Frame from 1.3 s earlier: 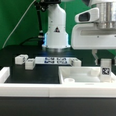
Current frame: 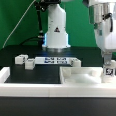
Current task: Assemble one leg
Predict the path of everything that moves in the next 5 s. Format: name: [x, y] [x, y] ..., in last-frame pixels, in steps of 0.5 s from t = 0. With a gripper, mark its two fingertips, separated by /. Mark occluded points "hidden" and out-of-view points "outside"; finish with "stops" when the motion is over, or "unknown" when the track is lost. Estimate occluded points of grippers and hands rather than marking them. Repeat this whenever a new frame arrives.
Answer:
white tagged table leg: [109, 72] [109, 72] [108, 72] [108, 72] [108, 72] [108, 72] [107, 71] [106, 71] [107, 72] [106, 72] [105, 72]
gripper: [106, 63]/[108, 65] [108, 63]/[106, 65] [106, 62]/[111, 65] [102, 60]/outside [99, 62]/outside [93, 63]/[115, 64] [99, 64]/[110, 64] [99, 63]/[109, 64] [105, 63]/[110, 65] [107, 63]/[107, 65] [106, 63]/[105, 65]

